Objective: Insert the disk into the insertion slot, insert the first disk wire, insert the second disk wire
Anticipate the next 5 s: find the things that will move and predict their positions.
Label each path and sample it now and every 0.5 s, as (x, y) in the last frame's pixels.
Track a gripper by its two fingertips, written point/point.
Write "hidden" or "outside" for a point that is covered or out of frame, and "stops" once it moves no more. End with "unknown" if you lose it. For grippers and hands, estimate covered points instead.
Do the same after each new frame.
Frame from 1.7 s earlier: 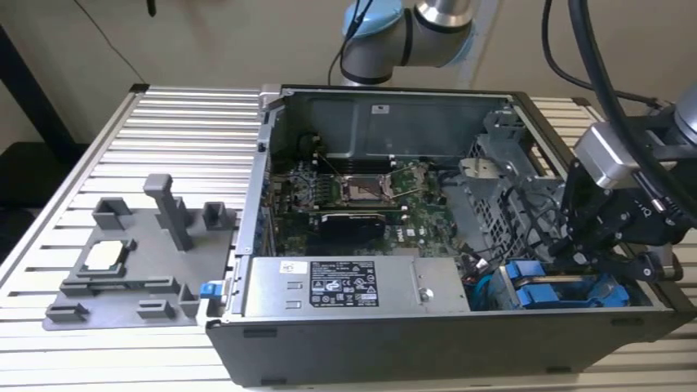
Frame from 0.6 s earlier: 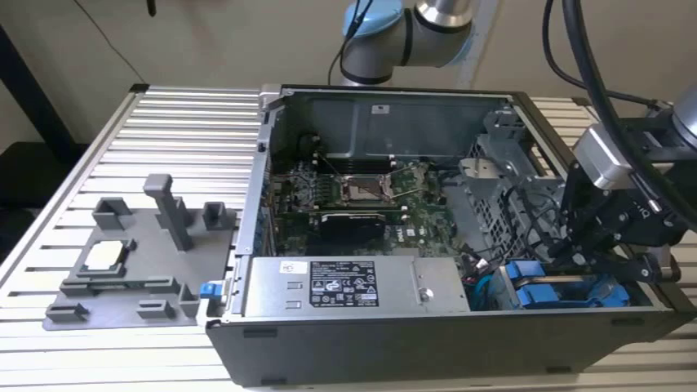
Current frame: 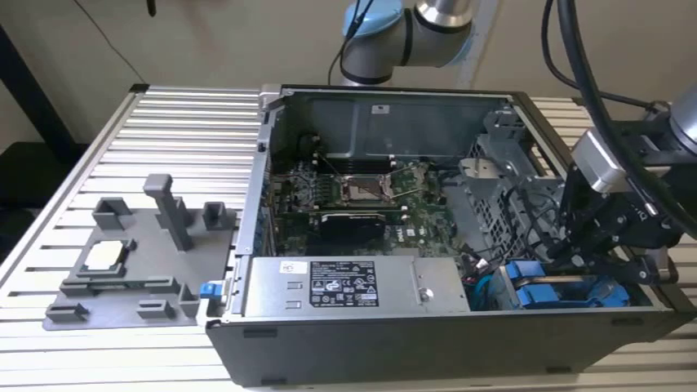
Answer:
gripper: (555, 259)/(558, 265) (556, 259)/(558, 265) (555, 257)/(560, 267) (555, 256)/(561, 268) (557, 254)/(563, 266) (560, 249)/(567, 261) (565, 244)/(572, 256) (570, 238)/(577, 251) (576, 236)/(580, 243) (583, 234)/(584, 235) (590, 239)/(591, 239)

